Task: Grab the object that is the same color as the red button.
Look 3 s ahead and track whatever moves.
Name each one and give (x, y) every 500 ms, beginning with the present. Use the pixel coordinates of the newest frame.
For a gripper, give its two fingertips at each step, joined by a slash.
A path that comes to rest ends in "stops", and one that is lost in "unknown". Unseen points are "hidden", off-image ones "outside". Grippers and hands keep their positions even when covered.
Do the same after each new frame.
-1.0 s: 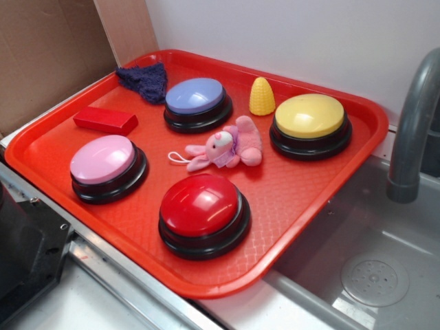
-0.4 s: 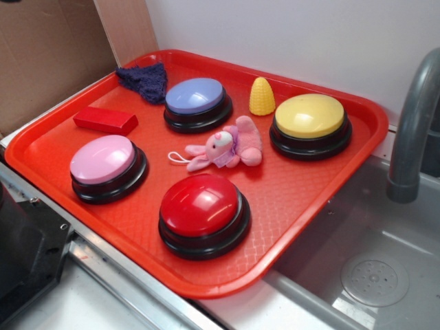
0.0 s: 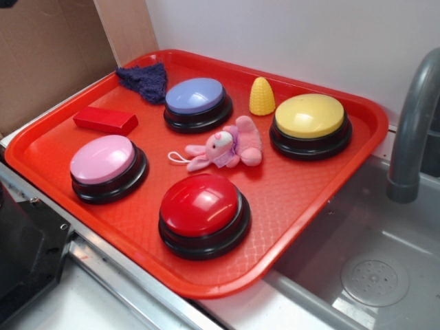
red rectangular block: (106, 120) (106, 120) (106, 120) (106, 120) (106, 120) (105, 118) (77, 58)
robot's right gripper: outside (83, 10)/(66, 41) (105, 72)/(81, 102) (100, 86)/(79, 116) (108, 108)/(88, 137) (102, 117)/(91, 137) (66, 54)/(78, 75)

